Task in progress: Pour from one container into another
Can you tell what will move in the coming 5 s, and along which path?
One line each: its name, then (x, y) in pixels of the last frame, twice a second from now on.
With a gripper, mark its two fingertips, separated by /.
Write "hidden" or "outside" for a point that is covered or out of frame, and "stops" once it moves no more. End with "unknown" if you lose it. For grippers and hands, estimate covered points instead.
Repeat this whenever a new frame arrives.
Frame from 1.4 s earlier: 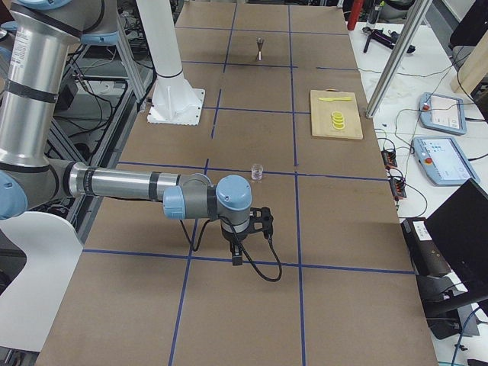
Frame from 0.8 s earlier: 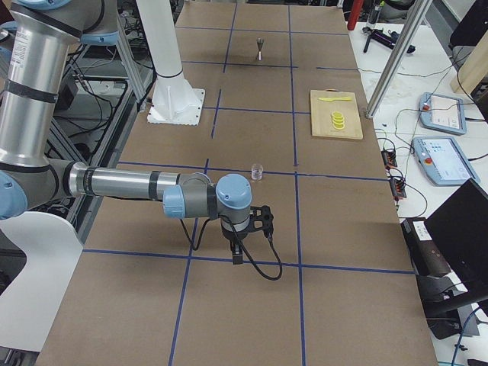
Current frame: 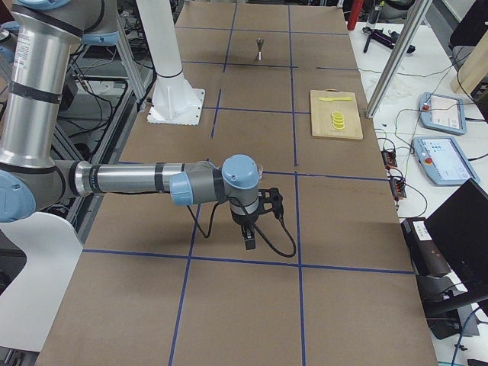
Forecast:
robot's left gripper: outside outside outside outside outside (283, 4)/(276, 9) (275, 24)/(268, 27) (269, 33)/(263, 37) (264, 32)/(260, 37) (261, 34)/(257, 40) (260, 37)/(256, 44)
robot's right gripper: (246, 220)/(250, 245) (255, 215)/(261, 239) (256, 213)/(261, 237) (256, 210)/(262, 234) stops

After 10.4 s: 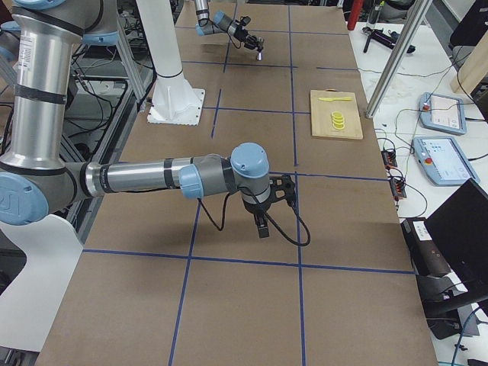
steel jigger: (260, 49) (260, 48) (260, 48) (260, 46) (259, 44) (263, 46) (268, 52) (276, 63) (283, 73) (280, 77) (278, 81)
robot's left gripper: (260, 52)/(258, 54) (260, 52)/(258, 54) (259, 52)/(258, 54) (259, 50)/(258, 51) (259, 48)/(257, 50) (263, 49)/(260, 50) (268, 58)/(265, 59) (277, 71)/(273, 72) (282, 81)/(278, 81) (279, 87)/(275, 87) (277, 90)/(273, 90)
robot's right gripper: (259, 208)/(264, 233) (259, 208)/(264, 233) (259, 208)/(264, 234) (259, 208)/(264, 233) (260, 207)/(266, 232) (261, 207)/(266, 232) (261, 207)/(265, 232) (262, 206)/(266, 231) (264, 204)/(267, 229) (268, 186)/(270, 210) (270, 157)/(269, 178)

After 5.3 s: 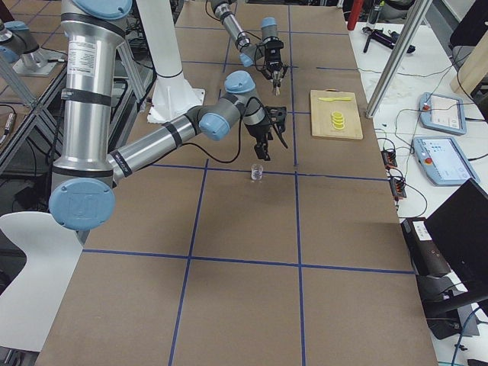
robot's right gripper: (271, 142)/(268, 161) (268, 138)/(265, 155) (265, 141)/(261, 156) (263, 147)/(258, 163) (260, 156)/(256, 171) (259, 161)/(254, 176) (258, 164)/(254, 179) (258, 166)/(254, 180) (259, 168)/(256, 178) stops

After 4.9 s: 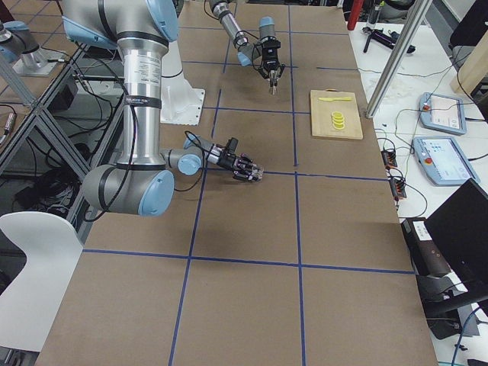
small clear glass cup: (257, 172) (263, 164) (271, 154) (282, 139) (285, 121) (287, 103) (287, 91) (284, 85) (282, 80) (279, 77) (277, 74)
robot's right gripper: (260, 172)/(258, 179) (262, 168)/(260, 175) (273, 155)/(272, 161) (284, 140)/(284, 145) (287, 122)/(287, 126) (289, 104)/(290, 108) (288, 92)/(290, 94) (285, 87)/(287, 88) (282, 84)/(284, 83) (280, 80)/(282, 78) (278, 79)/(280, 76)

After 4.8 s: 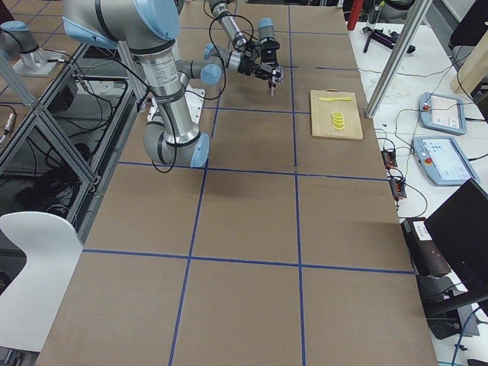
robot's right gripper: (278, 79)/(281, 76) (277, 79)/(280, 75) (277, 80)/(280, 76) (277, 79)/(280, 74) (277, 77)/(280, 71) (277, 76)/(280, 69) stops

